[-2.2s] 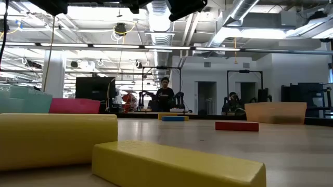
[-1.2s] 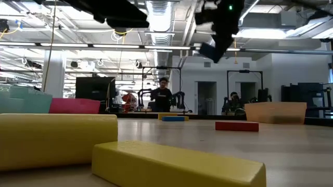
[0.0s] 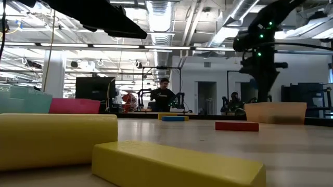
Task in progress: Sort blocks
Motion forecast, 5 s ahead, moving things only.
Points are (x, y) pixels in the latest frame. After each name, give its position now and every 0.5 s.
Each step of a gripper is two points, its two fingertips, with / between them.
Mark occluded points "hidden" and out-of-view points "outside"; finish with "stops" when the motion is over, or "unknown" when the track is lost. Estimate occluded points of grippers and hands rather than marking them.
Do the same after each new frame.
blue block: (257, 85) (263, 96) hidden hidden hidden hidden hidden hidden hidden hidden hidden
robot's left gripper: (144, 35)/(137, 30) (144, 34)/(137, 30) (144, 35)/(137, 30) (144, 34)/(137, 29) (141, 35)/(130, 28) (134, 48)/(122, 43) (134, 49)/(121, 44) (128, 55)/(113, 50) (113, 57)/(89, 47) (66, 68)/(21, 50) outside
robot's right gripper: (261, 92)/(266, 91) (269, 102)/(275, 101) (270, 109)/(278, 106) (261, 98)/(271, 96) (251, 73)/(258, 76) (278, 62)/(279, 70) (303, 71)/(297, 78) outside/(321, 102) outside outside/(328, 109) (308, 96)/(290, 104)

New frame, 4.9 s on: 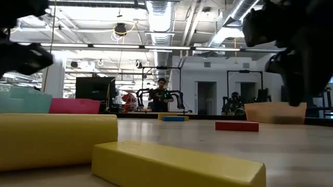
robot's left gripper: outside outside outside outside outside outside (53, 39)/(43, 41) (18, 41)/(9, 42) outside outside (22, 61)/(2, 58)
robot's right gripper: (316, 96)/(296, 105) (284, 94)/(271, 102) (278, 94)/(266, 101) (276, 93)/(263, 100) (273, 90)/(260, 99) (259, 79)/(246, 91) (215, 42)/(204, 58) (206, 47)/(198, 60) (234, 98)/(229, 98) (244, 117)/(242, 115) (246, 127)/(244, 125)

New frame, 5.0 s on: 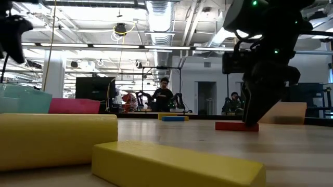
long red block: (237, 126) (235, 126) (236, 126) (236, 126) (230, 119) (212, 95) (185, 62) (170, 45) (157, 23) (155, 25) (156, 25)
robot's left gripper: (22, 61)/(2, 58) (57, 45)/(41, 40) (64, 44)/(50, 40) (79, 29)/(65, 21) (89, 22)/(76, 14) (113, 27)/(107, 22) (143, 23)/(135, 30) (150, 18)/(138, 32) (151, 15)/(140, 26) (151, 9)/(144, 16) (147, 18)/(141, 23)
robot's right gripper: (246, 127)/(244, 125) (241, 125)/(240, 125) (242, 126)/(240, 125) (241, 125)/(239, 124) (244, 142)/(242, 139) (212, 97)/(210, 98) (190, 67)/(189, 69) (173, 45)/(172, 51) (161, 25)/(160, 33) (159, 26)/(158, 34) (160, 23)/(159, 31)

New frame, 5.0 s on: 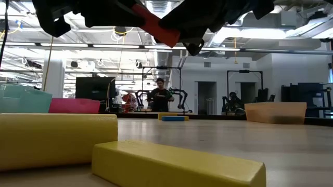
long red block: (156, 25) (156, 25) (139, 47) (117, 75) (88, 70) (74, 83) (75, 96) hidden hidden hidden hidden
robot's left gripper: (147, 18)/(141, 23) (145, 19)/(141, 23) (137, 43)/(134, 46) (115, 68)/(114, 71) (84, 62)/(84, 64) (72, 78)/(72, 79) (78, 87)/(78, 88) (79, 85)/(81, 88) (95, 79)/(97, 79) (105, 69)/(105, 67) (115, 55)/(113, 50)
robot's right gripper: (160, 23)/(159, 31) (161, 22)/(159, 33) (182, 49)/(178, 64) (215, 61)/(208, 75) (256, 71)/(241, 81) (286, 66)/(265, 78) outside/(304, 82) outside outside outside outside

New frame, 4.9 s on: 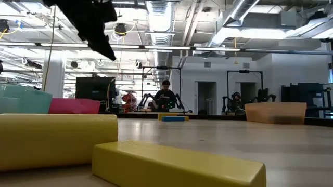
robot's left gripper: (114, 58)/(112, 54) (119, 50)/(113, 43) (121, 48)/(113, 41) (120, 45)/(111, 38) (121, 45)/(112, 38) (121, 45)/(112, 38) (123, 43)/(114, 36) (123, 43)/(114, 36) (123, 43)/(114, 36) (120, 48)/(111, 42) (117, 59)/(108, 54)

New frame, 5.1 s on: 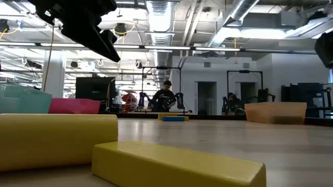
long blue block: hidden hidden hidden (273, 102) (255, 92) (237, 82) (250, 82) (266, 87) (271, 96) (274, 99) (274, 99)
robot's left gripper: (117, 59)/(107, 54) (116, 57)/(105, 52) (121, 51)/(112, 45) (123, 34)/(111, 25) (122, 37)/(110, 26) (116, 44)/(102, 34) (113, 44)/(98, 35) (110, 41)/(94, 31) (111, 41)/(94, 31) (110, 42)/(94, 32) (109, 45)/(93, 35)
robot's right gripper: outside outside outside (271, 106)/(270, 104) (234, 99)/(235, 97) (229, 84)/(232, 83) (249, 78)/(253, 77) (269, 93)/(273, 92) (273, 101)/(278, 99) stops

